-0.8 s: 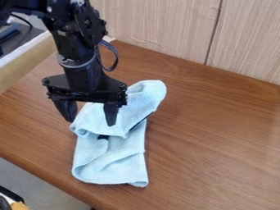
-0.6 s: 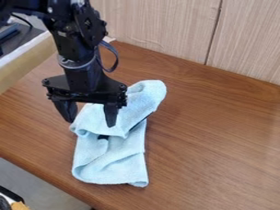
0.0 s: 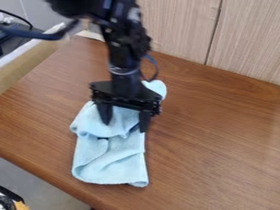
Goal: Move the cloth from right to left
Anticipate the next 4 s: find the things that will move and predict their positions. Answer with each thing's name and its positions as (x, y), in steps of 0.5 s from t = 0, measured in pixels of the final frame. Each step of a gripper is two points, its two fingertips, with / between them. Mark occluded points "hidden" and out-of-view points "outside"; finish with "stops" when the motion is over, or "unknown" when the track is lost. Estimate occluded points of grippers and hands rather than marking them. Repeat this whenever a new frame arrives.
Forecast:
light blue cloth: (116, 134) (118, 135) (118, 136) (114, 137) (108, 121) (101, 102) (92, 95) (91, 98) (91, 99)
black robot gripper: (107, 125)/(143, 132) (119, 120)/(150, 129) (128, 123)/(141, 127) (125, 114)/(131, 116) (107, 81)/(113, 82) (85, 51)/(91, 51) (66, 56)/(76, 54) (53, 71)/(72, 66) (43, 78)/(75, 72)

